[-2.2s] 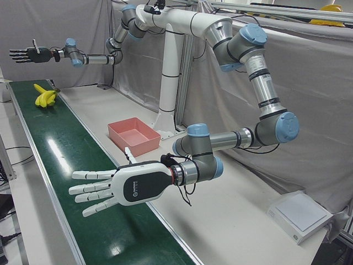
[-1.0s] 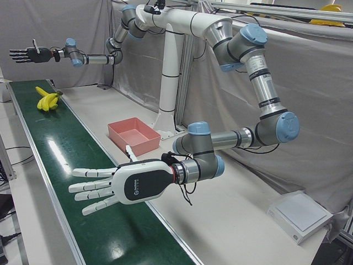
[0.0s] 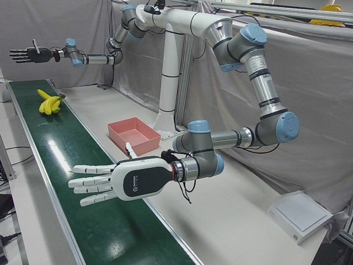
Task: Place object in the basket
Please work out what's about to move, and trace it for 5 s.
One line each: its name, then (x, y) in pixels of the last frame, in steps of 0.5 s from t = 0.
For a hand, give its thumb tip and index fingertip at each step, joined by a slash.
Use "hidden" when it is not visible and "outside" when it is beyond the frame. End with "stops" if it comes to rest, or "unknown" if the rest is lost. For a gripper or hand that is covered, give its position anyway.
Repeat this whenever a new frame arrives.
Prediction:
yellow banana bunch: (50, 103) (51, 105) (52, 106) (53, 108) (55, 110) (56, 112) (57, 114) (58, 116) (59, 118) (61, 120) (62, 122)
right white robot hand: (127, 143)/(73, 169) (127, 143)/(73, 168) (126, 142)/(73, 167) (126, 141)/(73, 165) (126, 139)/(72, 162) (126, 138)/(72, 161) (125, 139)/(72, 162) (125, 139)/(73, 162) (123, 142)/(72, 165) (119, 145)/(69, 168) (115, 146)/(64, 165)

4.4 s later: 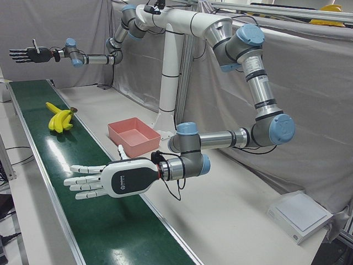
yellow banana bunch: (60, 119) (62, 121) (63, 123) (64, 125) (66, 127) (67, 130) (68, 132) (70, 135) (72, 137) (73, 140) (75, 143)
right white robot hand: (120, 145)/(70, 168) (116, 146)/(65, 166) (113, 144)/(62, 161) (112, 132)/(65, 143) (108, 123)/(64, 129) (97, 116)/(57, 120) (89, 116)/(53, 119) (87, 127)/(54, 131) (86, 127)/(54, 130) (85, 128)/(53, 131) (82, 131)/(51, 134)

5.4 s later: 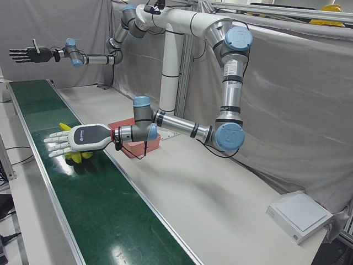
yellow banana bunch: (77, 145) (80, 147) (84, 148) (89, 143) (97, 127) (107, 114) (122, 115) (136, 115) (138, 113) (140, 111) (142, 112)
right white robot hand: (81, 132)/(50, 135) (80, 136)/(56, 138) (80, 139)/(62, 140) (83, 134)/(68, 135) (89, 120)/(75, 121) (97, 108)/(83, 109) (113, 111)/(101, 111) (128, 113)/(118, 114) (131, 110)/(120, 112) (134, 108)/(122, 110) (136, 104)/(123, 109)

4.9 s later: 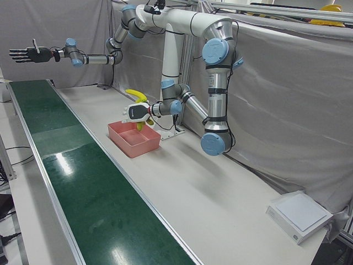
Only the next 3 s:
yellow banana bunch: (142, 109) (141, 120) (141, 131) (141, 135) stops
right white robot hand: (136, 105)/(124, 109) (138, 101)/(121, 109) (140, 96)/(119, 109) (146, 96)/(121, 107) (149, 95)/(121, 103) (144, 90)/(118, 101) (139, 84)/(115, 98)

